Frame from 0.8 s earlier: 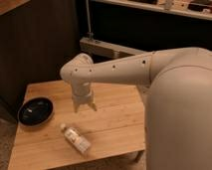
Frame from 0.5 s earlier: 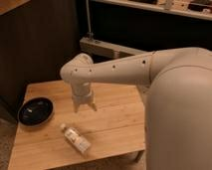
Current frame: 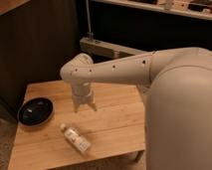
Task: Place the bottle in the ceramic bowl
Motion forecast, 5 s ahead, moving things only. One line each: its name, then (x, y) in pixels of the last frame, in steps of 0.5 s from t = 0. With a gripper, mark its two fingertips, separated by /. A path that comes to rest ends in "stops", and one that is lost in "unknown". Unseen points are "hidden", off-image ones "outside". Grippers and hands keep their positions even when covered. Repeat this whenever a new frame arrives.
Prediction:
robot's right gripper: (75, 110)/(96, 108) (75, 110)/(96, 108) (75, 110)/(96, 108) (75, 110)/(96, 108) (75, 110)/(95, 108) (66, 121)/(87, 114) (62, 133)/(81, 123) (57, 135)/(75, 124) (61, 135)/(79, 125) (62, 137)/(79, 126) (61, 139)/(78, 128)

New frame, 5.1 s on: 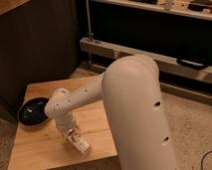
plastic bottle with white label: (76, 139) (75, 140) (76, 136) (75, 126) (66, 118) (58, 110) (48, 105) (40, 104) (36, 103) (34, 104) (31, 108)
robot's right gripper: (61, 139)/(77, 128) (68, 133)/(71, 131) (72, 127)/(73, 126) (73, 116)/(75, 116) (77, 102)/(78, 102) (62, 97)/(63, 97) (49, 95)/(50, 96) (38, 96)/(40, 96) (29, 95)/(42, 94) (24, 92)/(47, 94) (28, 92)/(49, 95)

